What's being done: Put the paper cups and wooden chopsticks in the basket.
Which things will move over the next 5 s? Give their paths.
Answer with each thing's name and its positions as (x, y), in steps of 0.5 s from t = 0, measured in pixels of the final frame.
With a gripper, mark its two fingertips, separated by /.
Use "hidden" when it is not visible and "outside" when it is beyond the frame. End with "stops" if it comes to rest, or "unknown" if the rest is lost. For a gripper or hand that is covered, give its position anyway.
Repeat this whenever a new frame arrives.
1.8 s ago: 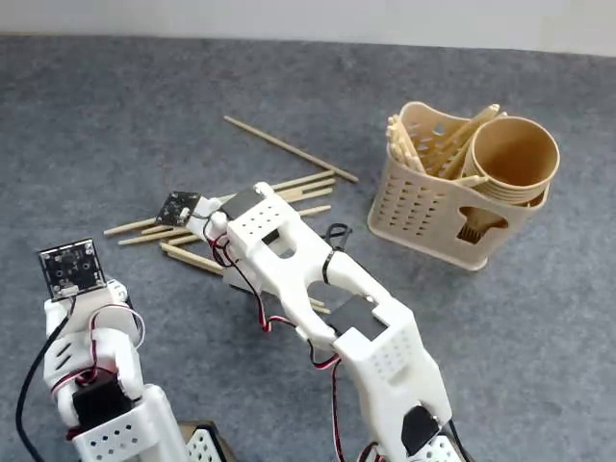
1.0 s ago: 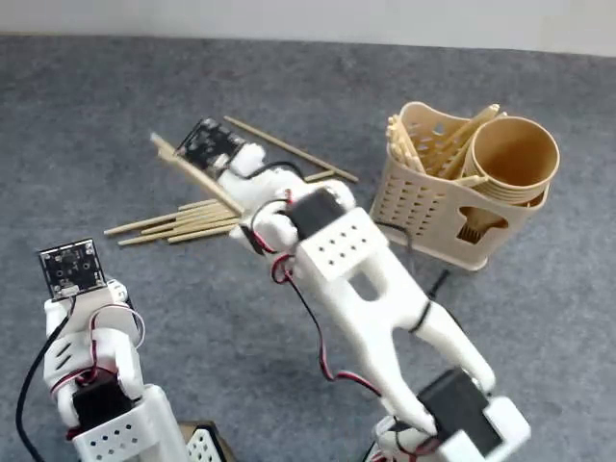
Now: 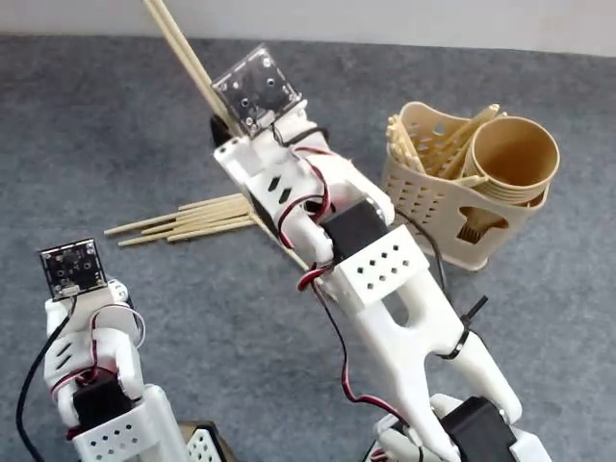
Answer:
wooden chopstick: (203, 71) (265, 57) (398, 18) (436, 50) (453, 76) (452, 82) (446, 79) stops
wooden chopstick: (208, 87) (268, 71) (399, 29) (434, 58) (438, 126) (439, 156) stops
right gripper: (216, 115)/(229, 108) (258, 68)/(276, 61) (387, 12)/(406, 10) (426, 41)/(442, 41) (434, 64)/(466, 67) (442, 72)/(479, 72) (412, 87)/(449, 83) (335, 147)/(370, 134) (277, 223)/(304, 204) (277, 254)/(297, 239) (280, 258)/(291, 249)

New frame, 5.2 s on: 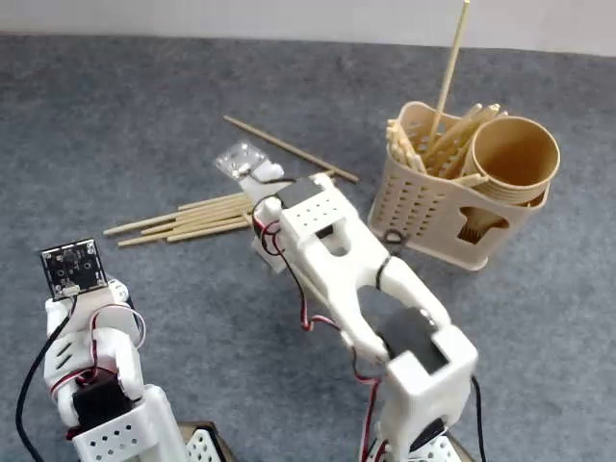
wooden chopstick: (447, 79) (447, 79) (447, 79) (447, 79) (412, 90) (403, 97) stops
wooden chopstick: (302, 275) (313, 207) (324, 139) (411, 56) (454, 50) (445, 97) (429, 157) stops
right gripper: (279, 258)/(287, 251) (296, 185)/(307, 180) (313, 113)/(327, 109) (406, 32)/(420, 34) (451, 26)/(463, 30) (440, 77)/(455, 80) (410, 98)/(452, 94) (348, 119)/(386, 112) (287, 184)/(316, 166) (257, 222)/(280, 203) (248, 234)/(267, 214)

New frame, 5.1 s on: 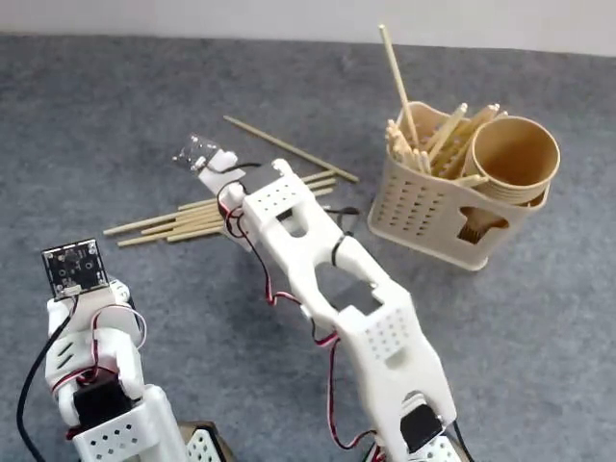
wooden chopstick: (403, 98) (403, 98) (403, 98) (403, 98) (403, 98) (403, 98) (403, 98) (403, 98) (406, 97) (410, 108) (415, 127)
wooden chopstick: (202, 228) (196, 233) (204, 233) (212, 233) (209, 200) (242, 116) (396, 45) (454, 41) (445, 75) (435, 116) (432, 152)
wooden chopstick: (252, 210) (252, 214) (257, 230) (262, 247) (267, 235) (286, 173) (395, 96) (443, 82) (442, 127) (439, 154) (439, 161)
right gripper: (246, 236)/(265, 216) (246, 231)/(256, 217) (250, 241)/(258, 229) (253, 251)/(259, 241) (260, 241)/(268, 231) (288, 192)/(299, 184) (388, 93)/(403, 92) (435, 70)/(448, 73) (433, 89)/(460, 94) (435, 93)/(470, 94) (445, 82)/(482, 79)

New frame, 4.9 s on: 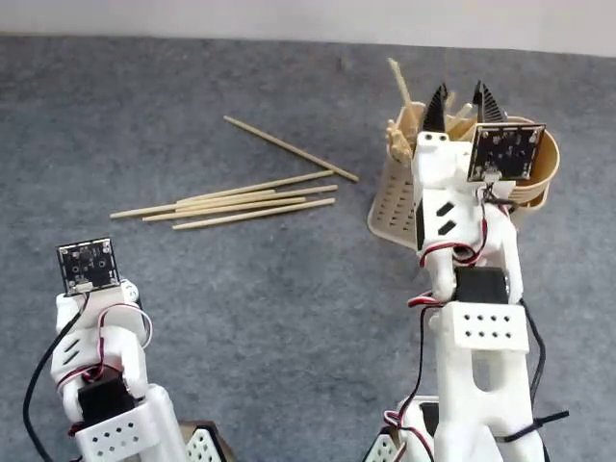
wooden chopstick: (414, 123) (421, 142) stops
wooden chopstick: (291, 149) (291, 149) (291, 149) (291, 149) (291, 149) (291, 148) (291, 148) (283, 162) (264, 193) (245, 225) (246, 249)
wooden chopstick: (432, 149) (430, 164) stops
wooden chopstick: (255, 188) (255, 188) (255, 188) (255, 188) (255, 188) (255, 187) (254, 187) (254, 195) (251, 214) (249, 232) (246, 259)
wooden chopstick: (192, 204) (192, 204) (192, 204) (192, 204) (192, 204) (192, 204) (192, 203) (192, 208) (189, 217) (187, 226) (179, 253)
wooden chopstick: (224, 210) (224, 210) (224, 210) (224, 210) (224, 210) (224, 209) (224, 209) (224, 214) (222, 224) (221, 234) (214, 263)
wooden chopstick: (256, 198) (256, 198) (256, 198) (256, 198) (256, 198) (256, 198) (255, 198) (256, 205) (254, 222) (253, 238) (245, 272)
wooden chopstick: (254, 215) (254, 215) (254, 215) (254, 215) (254, 215) (254, 214) (254, 214) (254, 219) (253, 231) (252, 243) (242, 282)
right gripper: (444, 84)/(479, 81) (452, 74)/(492, 72) (383, 105)/(423, 101) (314, 135)/(354, 129) (301, 124)/(342, 120) (297, 118)/(337, 116) (293, 130)/(328, 127) (291, 148)/(323, 144) (278, 185)/(307, 179) (264, 223)/(292, 213) (253, 244)/(278, 230)

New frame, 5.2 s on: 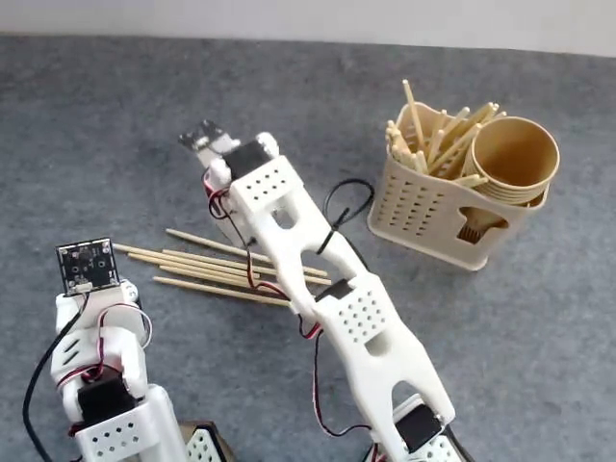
wooden chopstick: (246, 252) (246, 252) (246, 252) (246, 252) (246, 253) (242, 258) (241, 258) (240, 258) (241, 249) (261, 190) (343, 122)
wooden chopstick: (246, 267) (246, 267) (246, 267) (246, 267) (246, 267) (246, 268) (246, 270) (246, 273) (246, 275) (252, 281) (259, 279)
right gripper: (248, 246)/(272, 230) (244, 228)/(269, 210) (253, 248)/(277, 230) (251, 264)/(273, 244) (247, 276)/(266, 255) (252, 275)/(265, 259) (255, 276)/(266, 262) (258, 276)/(266, 264) (259, 269)/(266, 261) (270, 214)/(280, 208) (341, 145)/(353, 143)

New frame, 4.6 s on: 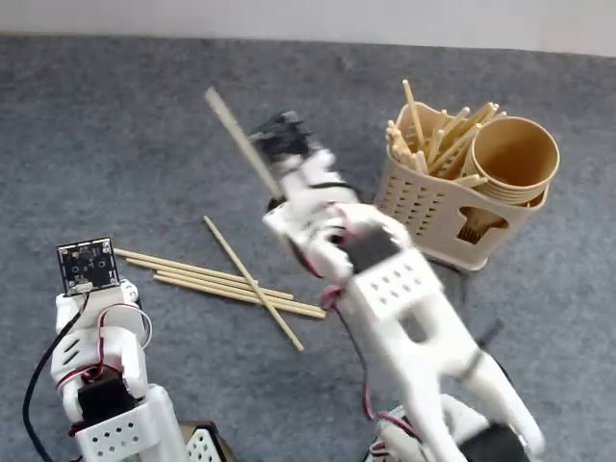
wooden chopstick: (266, 175) (362, 109) (419, 78) (437, 108) (432, 166) stops
wooden chopstick: (253, 283) (261, 278) (264, 276) (264, 276) (264, 276) (264, 276) (264, 276) (264, 276) (264, 276) (264, 276) (266, 269)
left gripper: (115, 310)/(124, 308) (115, 310)/(124, 308) (115, 310)/(124, 308) (115, 310)/(124, 308) (115, 310)/(124, 308) (113, 300)/(122, 298) (114, 271)/(124, 272) (133, 257)/(148, 270) (164, 269)/(185, 300) (190, 265)/(203, 300) (212, 260)/(218, 290)
right gripper: (273, 201)/(284, 194) (358, 130)/(370, 130) (411, 93)/(422, 96) (439, 84)/(460, 84) (417, 122)/(454, 113) (369, 209)/(406, 195) (376, 276)/(415, 269) (390, 300)/(430, 298) (392, 321)/(430, 320) (397, 330)/(433, 331) (400, 336)/(435, 338)

